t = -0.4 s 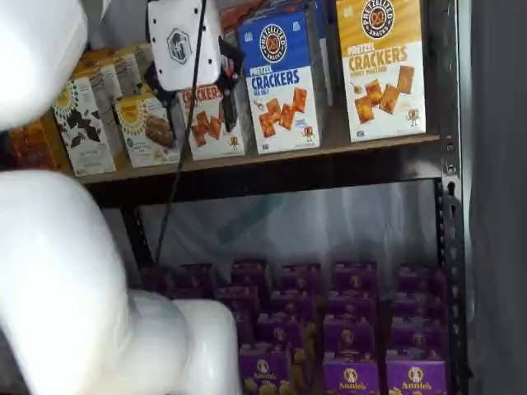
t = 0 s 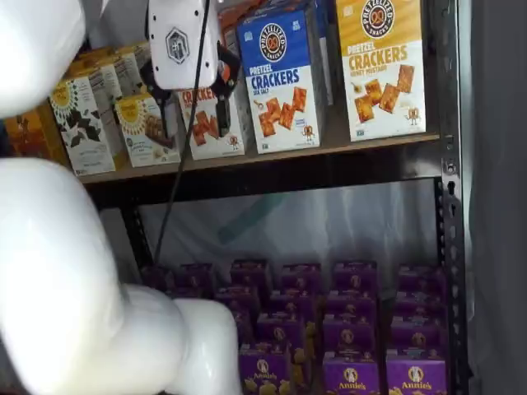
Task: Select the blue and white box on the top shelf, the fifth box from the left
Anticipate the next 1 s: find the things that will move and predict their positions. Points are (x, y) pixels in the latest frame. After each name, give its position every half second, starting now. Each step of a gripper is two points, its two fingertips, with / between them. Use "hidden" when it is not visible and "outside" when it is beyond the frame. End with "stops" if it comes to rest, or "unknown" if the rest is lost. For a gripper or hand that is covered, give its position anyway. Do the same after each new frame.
robot gripper: (167, 138)/(223, 137) (185, 126)/(237, 118) (208, 86)/(259, 75)

